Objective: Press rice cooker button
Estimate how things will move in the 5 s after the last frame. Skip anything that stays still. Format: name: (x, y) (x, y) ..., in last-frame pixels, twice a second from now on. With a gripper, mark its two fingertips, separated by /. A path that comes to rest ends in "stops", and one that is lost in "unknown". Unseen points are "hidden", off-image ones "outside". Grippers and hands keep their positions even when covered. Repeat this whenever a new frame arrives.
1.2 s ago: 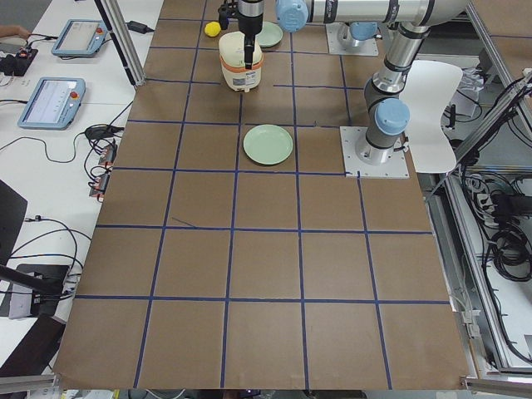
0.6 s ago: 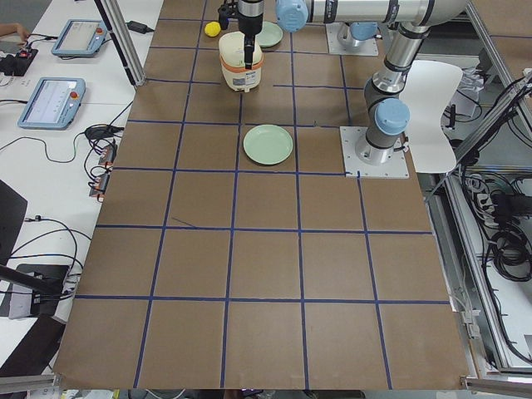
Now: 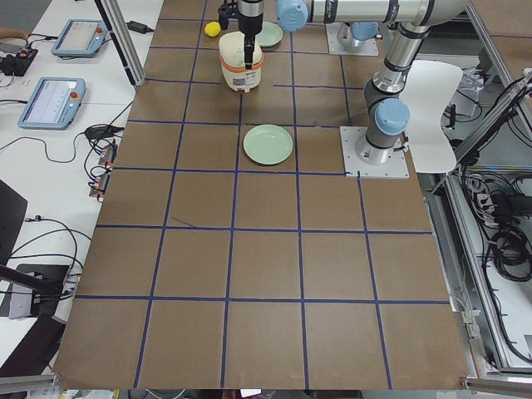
left gripper: outside outside (232, 17)/(234, 17) (232, 22)/(234, 22) (233, 27)/(234, 27) (233, 31)/(234, 31) (232, 33)/(234, 33) (232, 35)/(234, 35) (232, 29)/(234, 29) (232, 21)/(234, 21) outside

